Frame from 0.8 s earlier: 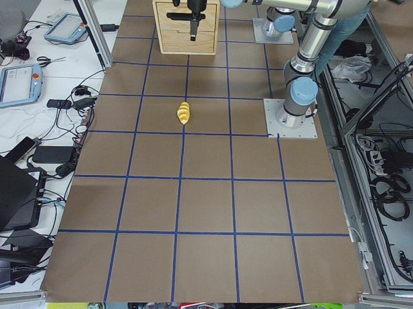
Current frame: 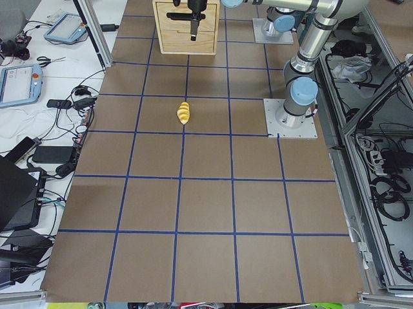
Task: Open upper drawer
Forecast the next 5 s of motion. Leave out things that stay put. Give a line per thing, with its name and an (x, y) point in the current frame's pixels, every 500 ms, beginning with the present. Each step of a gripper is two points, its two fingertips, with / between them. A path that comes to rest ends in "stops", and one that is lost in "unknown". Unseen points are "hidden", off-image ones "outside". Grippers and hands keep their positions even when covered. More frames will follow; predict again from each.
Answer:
wooden drawer with black handle: (186, 16) (186, 16) (186, 16) (186, 16) (186, 16) (186, 16) (186, 17) (186, 18) (185, 23) (185, 28) (184, 32)
black robot gripper: (193, 41)/(193, 37) (193, 41)/(193, 37) (192, 40)/(192, 36) (188, 35)/(188, 32) (186, 34)/(186, 30) (185, 32)/(185, 29) (186, 36)/(186, 32) (188, 39)/(188, 35) (186, 46)/(186, 43) (184, 54)/(184, 50) (184, 58)/(184, 54)

